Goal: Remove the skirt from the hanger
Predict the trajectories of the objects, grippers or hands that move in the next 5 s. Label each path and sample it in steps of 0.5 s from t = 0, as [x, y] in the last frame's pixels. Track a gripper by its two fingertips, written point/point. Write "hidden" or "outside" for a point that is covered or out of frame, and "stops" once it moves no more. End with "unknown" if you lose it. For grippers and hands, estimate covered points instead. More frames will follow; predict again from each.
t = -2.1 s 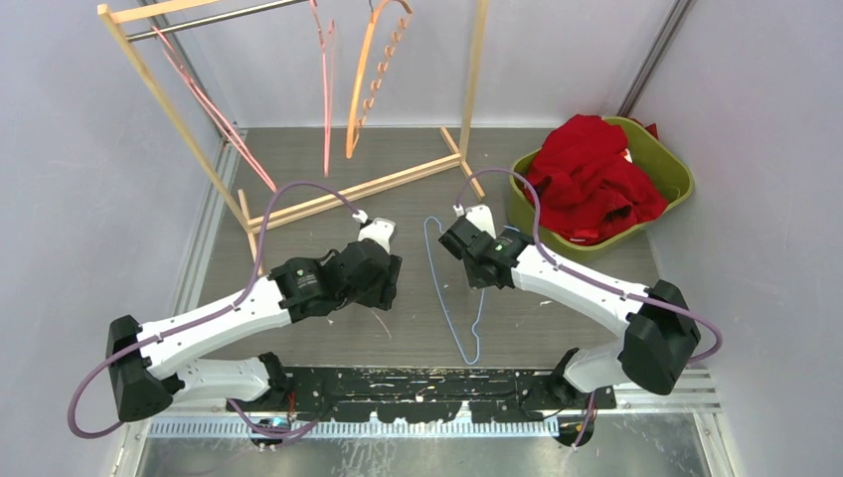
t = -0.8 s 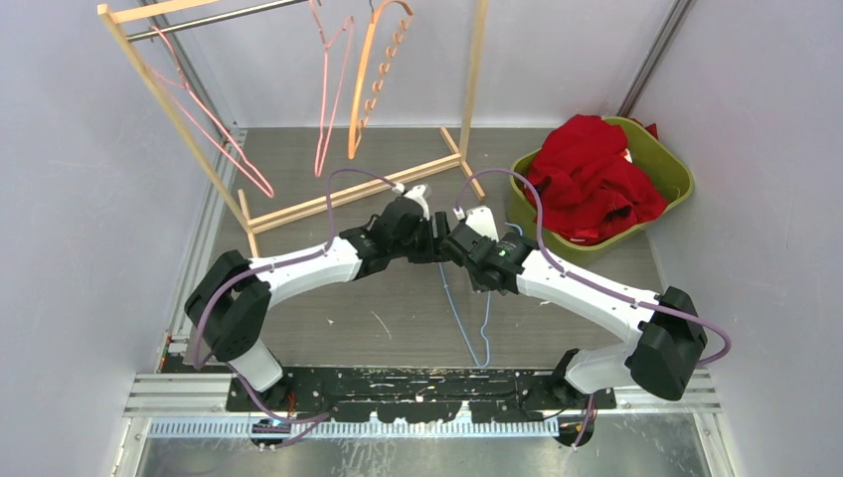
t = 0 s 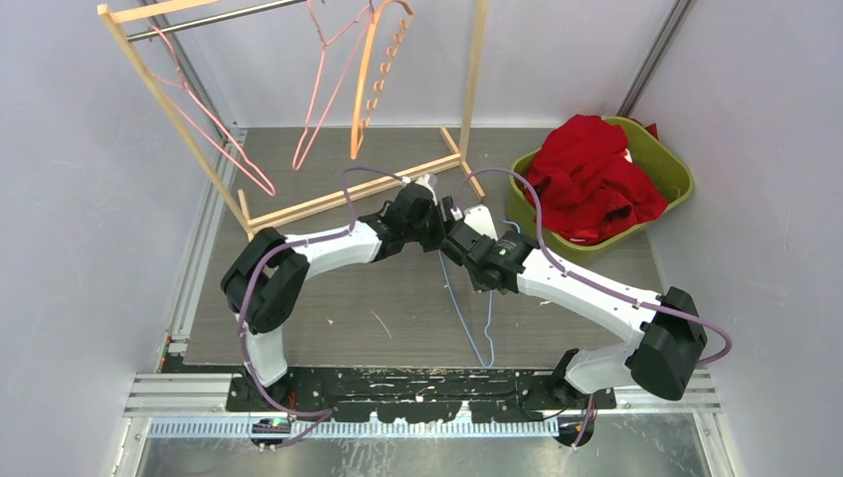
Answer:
blue wire hanger: [474, 287] [479, 285] [487, 282] [492, 277] [450, 277] [448, 276] [446, 276] [448, 278] [454, 282] [466, 251] [453, 197]
robot's left gripper: [452, 242]/[470, 236] [463, 238]/[481, 230] [473, 234]/[488, 228] [483, 230]/[484, 229] [463, 229]/[464, 229] [462, 228]/[463, 228] [463, 225]/[464, 225] [457, 232]/[457, 232] [432, 210]/[463, 212] [386, 173]/[424, 187] [332, 195]/[374, 210]
robot's right gripper: [491, 277]/[491, 277] [492, 276]/[492, 276] [490, 276]/[490, 276] [480, 279]/[485, 277] [483, 284]/[520, 269] [453, 280]/[486, 265] [431, 295]/[462, 282] [441, 298]/[444, 297] [445, 298]/[445, 298] [453, 287]/[453, 287] [430, 201]/[431, 201]

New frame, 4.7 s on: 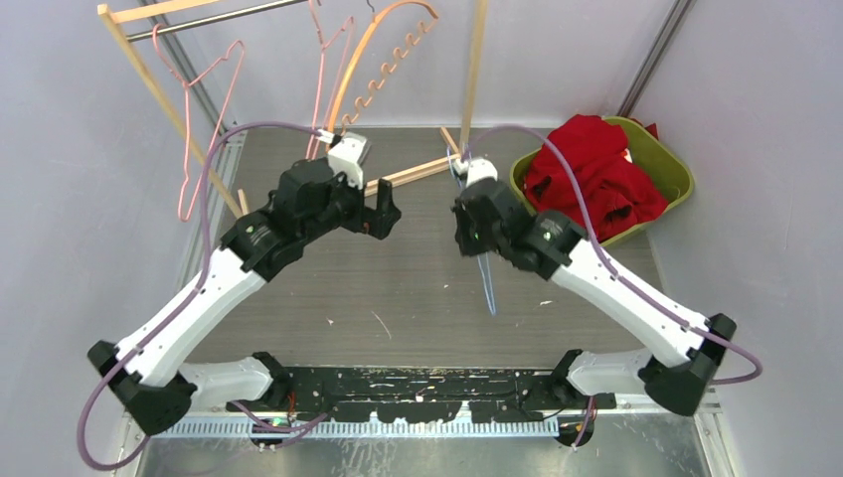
blue wire hanger: [472, 235] [436, 161] [424, 118] [442, 149] [453, 115] [448, 91] [440, 75] [434, 69] [427, 64] [425, 61] [420, 59]
pink wire hanger: [202, 120] [198, 121] [198, 120] [202, 117] [210, 114] [213, 110] [213, 106] [213, 106] stops
robot's left gripper: [360, 195]/[399, 211] [323, 205]/[365, 219] [315, 223]/[357, 236] [320, 224]/[361, 238] [321, 226]/[361, 239] [320, 226]/[361, 239] [319, 225]/[360, 238] [310, 228]/[352, 240] [294, 234]/[338, 244] stops
robot's right gripper: [457, 238]/[458, 238] [416, 169]/[416, 169] [410, 122]/[410, 122] [428, 153]/[428, 153] [444, 118]/[445, 118] [431, 77]/[432, 76] [424, 63]/[425, 63] [412, 50]/[412, 50] [412, 57]/[413, 57] [413, 51]/[414, 51] [408, 44]/[408, 44]

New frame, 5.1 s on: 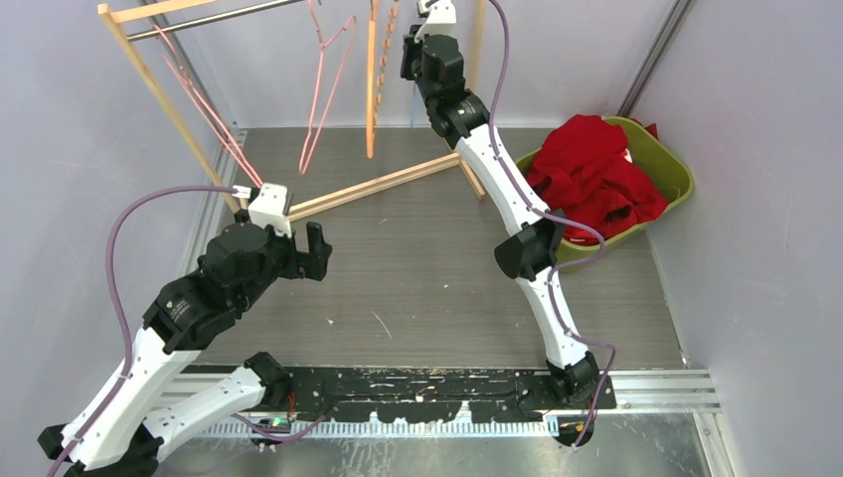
blue wire hanger: [419, 59] [414, 77] [411, 108] [413, 139] stops
pink wire hanger: [325, 82] [326, 82] [327, 82] [328, 83] [328, 82] [324, 82] [317, 77] [308, 70] [310, 70] [321, 78] [330, 83]
robot's left gripper: [285, 236]/[330, 245] [281, 237]/[326, 245] [281, 236]/[327, 244] [290, 238]/[334, 248] [318, 244]/[358, 256] [366, 242]/[399, 255] [374, 180]/[405, 188] [356, 159]/[385, 163] [371, 158]/[396, 162] [377, 163]/[399, 165] [386, 166]/[386, 166]
robot's right gripper: [406, 45]/[406, 45] [402, 42]/[412, 42] [396, 57]/[426, 55] [418, 65]/[432, 64] [428, 126]/[452, 123] [453, 124]/[476, 124] [457, 139]/[477, 140] [462, 150]/[481, 152] [471, 148]/[489, 152] [476, 149]/[492, 152] [476, 156]/[491, 160]

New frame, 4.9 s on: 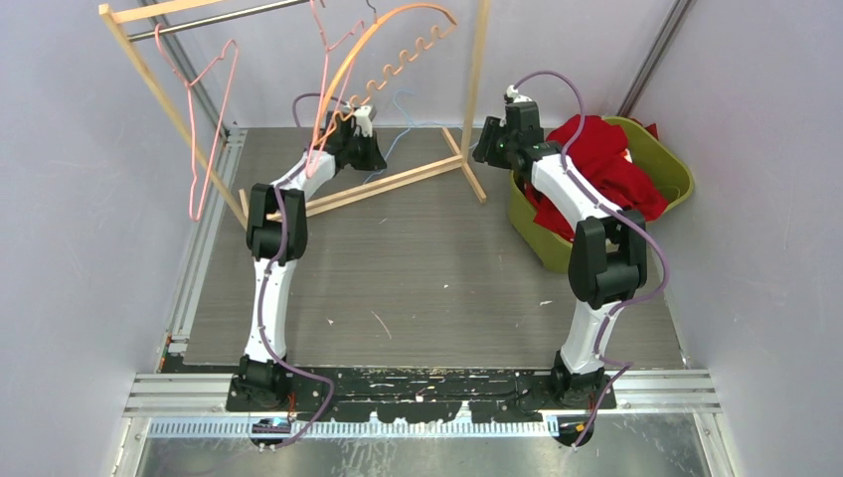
blue wire hanger: [414, 142] [401, 142] [369, 153] [312, 164] [288, 181] [275, 178] [263, 175] [257, 136] [256, 129] [241, 135] [240, 132]
orange plastic hanger: [378, 71] [370, 69] [379, 73] [391, 78] stops
robot's left gripper: [386, 166]/[386, 166] [373, 157]/[374, 157] [335, 169]/[336, 169] [296, 178]/[297, 178] [276, 210]/[277, 210] [259, 222]/[260, 222] [251, 204]/[252, 204] [238, 167]/[239, 167] [232, 161]/[233, 161] [220, 182]/[221, 182] [225, 177]/[226, 177]

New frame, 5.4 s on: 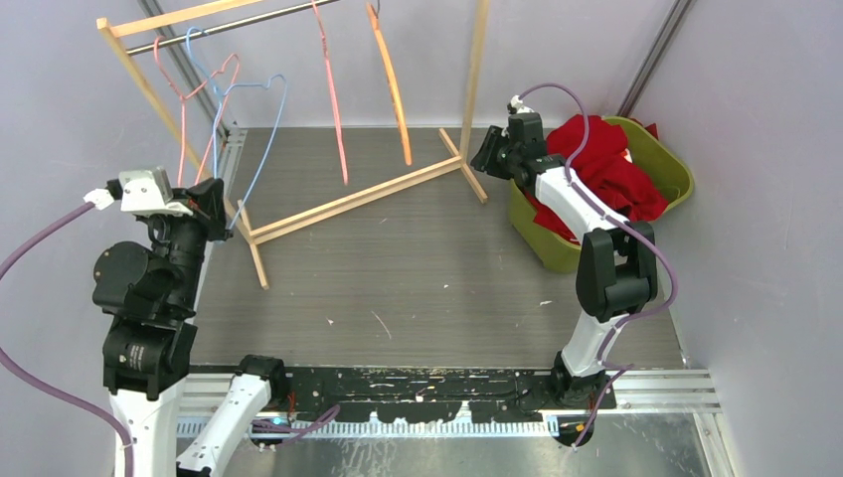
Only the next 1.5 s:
blue wire hanger: [240, 129] [251, 122] [243, 112] [255, 115]
robot's left gripper: [219, 176]/[220, 176] [237, 161]/[238, 161] [222, 162]/[271, 158] [230, 184]/[279, 183]
robot's right gripper: [472, 163]/[484, 167] [473, 164]/[485, 167] [471, 163]/[488, 168] [468, 158]/[503, 162]

